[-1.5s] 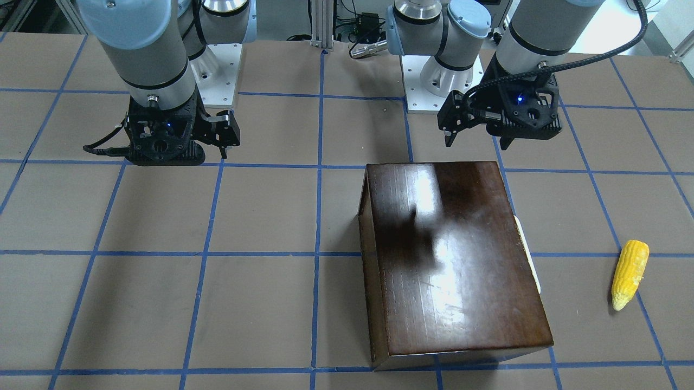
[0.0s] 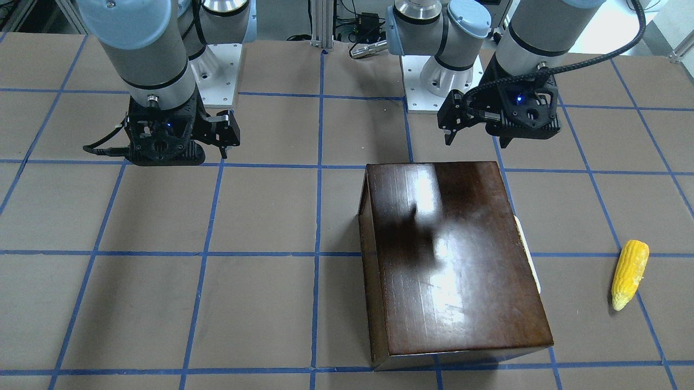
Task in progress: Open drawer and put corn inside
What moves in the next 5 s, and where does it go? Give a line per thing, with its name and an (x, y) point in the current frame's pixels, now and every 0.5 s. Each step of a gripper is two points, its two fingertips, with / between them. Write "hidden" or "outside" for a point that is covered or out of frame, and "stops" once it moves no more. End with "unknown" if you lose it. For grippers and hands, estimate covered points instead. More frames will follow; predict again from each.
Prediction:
robot's left gripper: (498, 145)/(448, 142) (498, 141)/(449, 138) (504, 142)/(454, 139) (506, 146)/(456, 144) (532, 162)/(482, 163) (571, 171)/(523, 174) (608, 186)/(561, 186) (617, 211)/(575, 209) (599, 236)/(561, 234) (579, 248)/(544, 245) (560, 254)/(526, 250)

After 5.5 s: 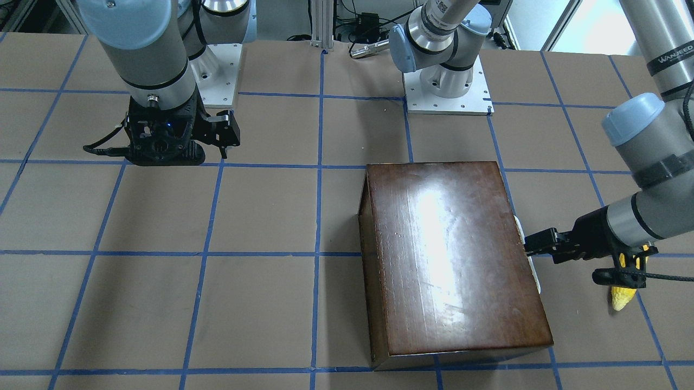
wooden drawer with white handle: (464, 258) (464, 258) (465, 258) (466, 258) (472, 258) (478, 258) (484, 258) (490, 258) (496, 258) (503, 258) (510, 258)
robot's left gripper: (550, 259)/(518, 254) (546, 261)/(514, 256) (546, 262)/(514, 258) (549, 264)/(517, 259) (552, 265)/(520, 260) (558, 267)/(525, 262) (572, 267)/(539, 261) (581, 269)/(548, 262) (589, 269)/(555, 262) (597, 270)/(562, 262) (601, 270)/(566, 262)

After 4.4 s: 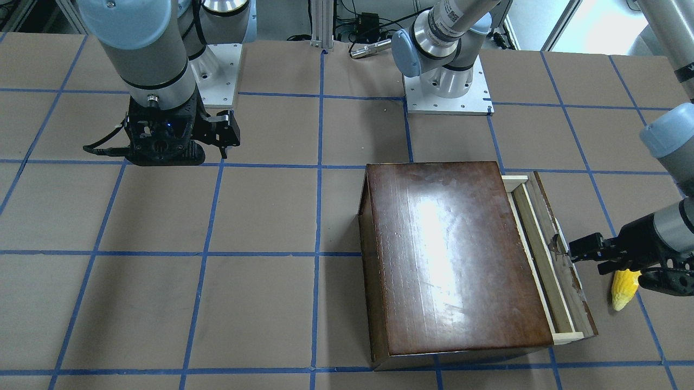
wooden drawer with white handle: (502, 258) (509, 258) (517, 258) (522, 258) stops
robot's left gripper: (596, 270)/(562, 262) (600, 270)/(565, 262) (613, 270)/(578, 263) (620, 270)/(585, 262) (631, 270)/(594, 262) (664, 264)/(622, 257) (686, 260)/(642, 246) (677, 260)/(638, 239) (660, 264)/(626, 239) (652, 269)/(620, 244) (642, 266)/(622, 251)

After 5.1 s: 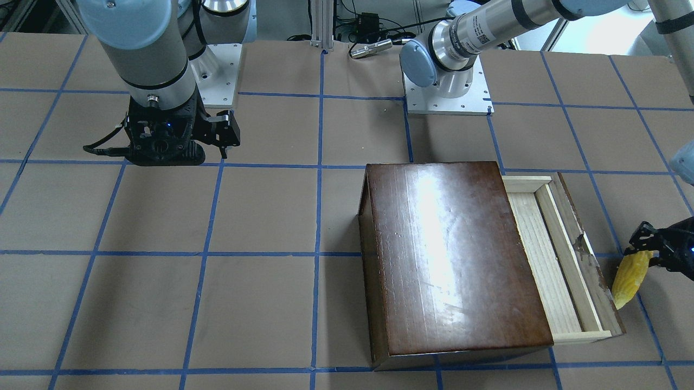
yellow corn cob: (630, 277) (653, 275) (677, 272) (680, 262) (640, 259) (582, 261) (567, 263) (557, 264) (552, 265) (547, 265) (546, 265)
robot's left gripper: (641, 264)/(626, 253) (654, 262)/(643, 255) (678, 251)/(665, 246) (682, 235)/(668, 232) (635, 232)/(621, 232) (575, 231)/(562, 231) (556, 233)/(544, 233) (550, 238)/(539, 238) (547, 241)/(533, 242) (558, 240)/(524, 241) (584, 231)/(544, 232)

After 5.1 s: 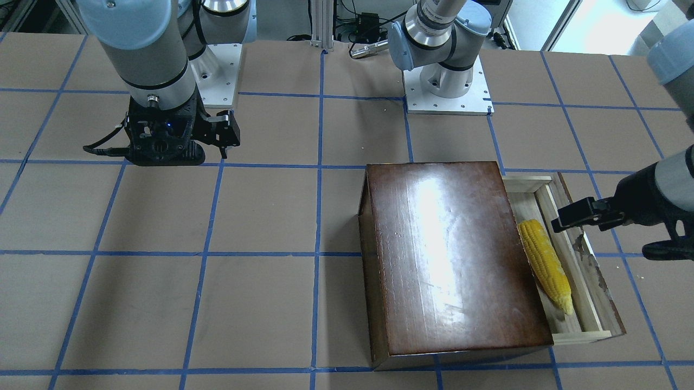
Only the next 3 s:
robot's left gripper: (595, 225)/(553, 227) (595, 204)/(543, 203) (557, 183)/(499, 180) (508, 164)/(455, 160) (492, 155)/(442, 151) stops

